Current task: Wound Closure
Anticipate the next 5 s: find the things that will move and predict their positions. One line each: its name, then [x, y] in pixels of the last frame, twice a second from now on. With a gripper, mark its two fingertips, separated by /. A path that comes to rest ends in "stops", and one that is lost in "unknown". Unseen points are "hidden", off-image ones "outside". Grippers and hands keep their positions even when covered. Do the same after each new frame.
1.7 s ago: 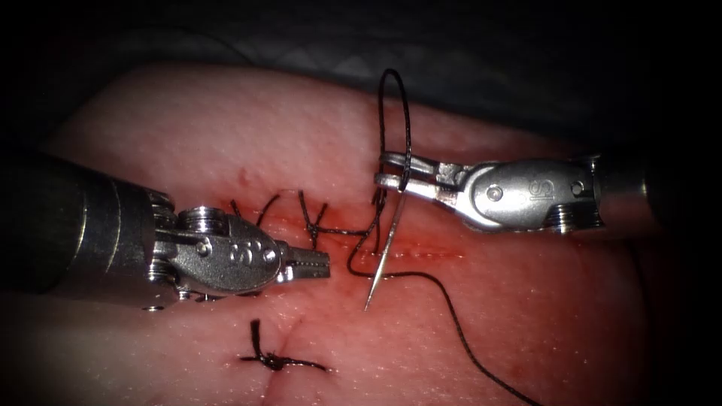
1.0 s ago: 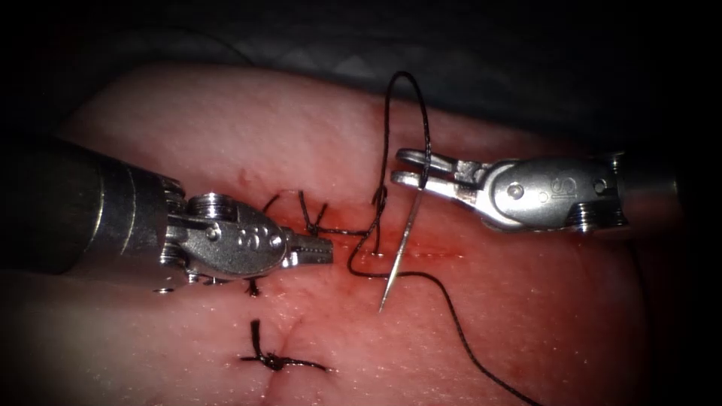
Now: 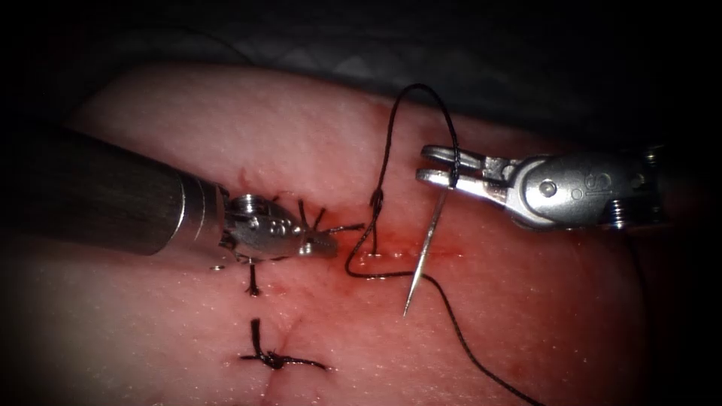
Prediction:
curved metal suture needle: [430, 240] [431, 247] [426, 242] [405, 231] [367, 240] [360, 230] [364, 219] [371, 212] [372, 213] [363, 228] [352, 231]
black suture thread: [403, 244] [401, 251] [398, 254] [388, 251] [376, 249] [371, 246] [369, 243] [370, 243] [369, 244] [368, 248] [363, 250]
left gripper: [336, 242]/[334, 253] [347, 246]/[342, 256] [350, 246]/[343, 260] [344, 240]/[337, 267] [342, 234]/[335, 269] stops
right gripper: [422, 150]/[416, 175] [423, 157]/[417, 182] [418, 155]/[412, 178] [398, 147]/[392, 171] [363, 155]/[356, 178] [352, 153]/[346, 175] [352, 148]/[346, 170] [357, 142]/[350, 164] [357, 146]/[350, 168] [350, 165]/[343, 187] [338, 167]/[332, 189]

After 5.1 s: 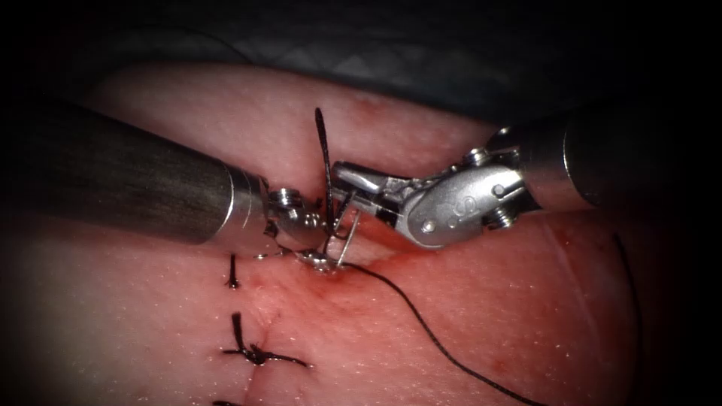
curved metal suture needle: [350, 232] [343, 256] [343, 259] [353, 245] [362, 235] [362, 237] [359, 231] [359, 224] [361, 221] [362, 219] [365, 215]
black suture thread: [362, 250] [362, 261] [360, 258] [370, 246] [378, 237] [380, 235] [380, 230] [376, 228] stops
left gripper: [340, 238]/[333, 271] [340, 239]/[333, 272] [332, 230]/[320, 258] [334, 276]/[329, 296] [335, 313]/[334, 327] [330, 313]/[329, 329] [327, 315]/[326, 330] [326, 317]/[324, 332] [328, 321]/[326, 336] [328, 326]/[327, 341] [330, 328]/[329, 342]
right gripper: [336, 168]/[331, 191] [327, 194]/[322, 214] [326, 200]/[320, 220] [339, 184]/[332, 204] [350, 173]/[343, 193] [351, 176]/[346, 196] [347, 167]/[341, 187] [344, 156]/[338, 174] [342, 147]/[336, 165] [345, 142]/[338, 159] [350, 137]/[341, 154]

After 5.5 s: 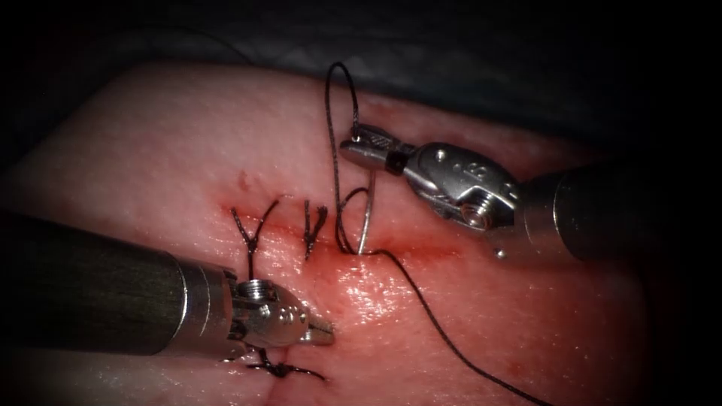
curved metal suture needle: [367, 209] [369, 211] [371, 213] [373, 215] [373, 223] [372, 231] [367, 241] [361, 249] [342, 259] [333, 264] [339, 254]
black suture thread: [375, 223] [376, 225] [378, 226] [380, 228] [377, 232] [372, 237] [367, 242] [361, 246] [349, 249] [346, 246] [355, 236]
left gripper: [334, 328]/[332, 342] [332, 329]/[330, 343] [330, 330]/[329, 345] [328, 332]/[327, 346] [325, 335]/[324, 349] [323, 339]/[321, 352] [319, 343]/[318, 357] [309, 343]/[308, 358] [308, 342]/[306, 355] [311, 323]/[308, 335] [312, 310]/[308, 323]
right gripper: [354, 131]/[341, 149] [355, 139]/[344, 154] [356, 148]/[347, 159] [357, 157]/[351, 165] [354, 167]/[349, 174] [350, 178]/[346, 183] [346, 188]/[341, 193] [341, 197]/[336, 203] [322, 209]/[317, 214] [317, 256]/[312, 263] [329, 241]/[323, 250]

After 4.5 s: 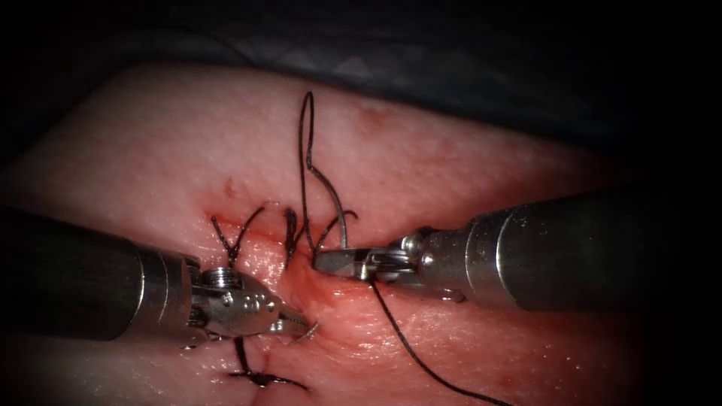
curved metal suture needle: [333, 264] [339, 254] [347, 243] [359, 231] [361, 229] [363, 228] [363, 233] [363, 237] [362, 245] [354, 264] [347, 282]
black suture thread: [346, 246] [355, 236] [363, 228] [366, 227] [368, 227] [370, 228] [376, 229] [382, 230] [386, 233] [383, 241] [379, 249]
left gripper: [311, 323]/[308, 335] [312, 310]/[308, 323] [311, 300]/[307, 314] [304, 298]/[302, 314] [303, 299]/[300, 314] [301, 300]/[298, 315] [302, 300]/[299, 315] [304, 300]/[300, 315] [305, 301]/[301, 316] [306, 303]/[302, 319] [307, 306]/[303, 322]
right gripper: [317, 256]/[312, 263] [329, 241]/[323, 250] [343, 220]/[333, 233] [366, 184]/[345, 207] [377, 171]/[356, 195] [389, 158]/[368, 183] [383, 166]/[367, 184] [376, 174]/[367, 185] [369, 185]/[365, 191] [361, 208]/[356, 214] [352, 231]/[348, 237]

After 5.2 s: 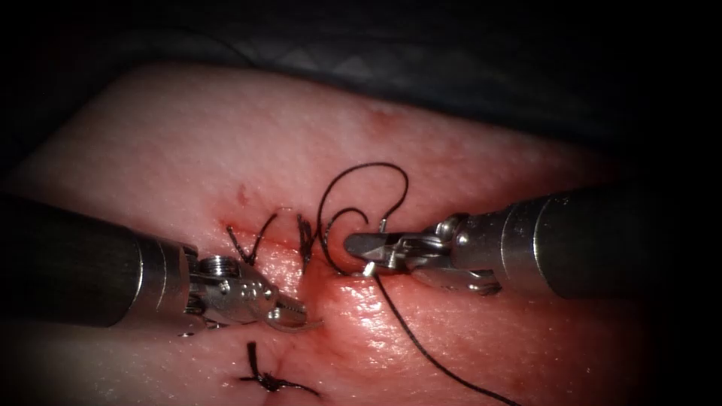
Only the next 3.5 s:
curved metal suture needle: [344, 290] [332, 306] [328, 313] [336, 299] [349, 270] [361, 256] [366, 253] [361, 250]
black suture thread: [378, 253] [373, 254] [371, 254] [375, 248] [383, 240] [387, 235] stops
left gripper: [307, 307]/[303, 324] [304, 309]/[302, 325] [304, 309]/[302, 325] [310, 301]/[306, 318] [325, 295]/[322, 311] [347, 292]/[342, 314] [364, 271]/[356, 319] [370, 250]/[361, 324]
right gripper: [349, 240]/[344, 246] [330, 252]/[326, 259] [322, 257]/[317, 263] [333, 240]/[326, 249] [381, 197]/[371, 208] [437, 167]/[428, 178] [456, 177]/[448, 190] [452, 184]/[444, 198]

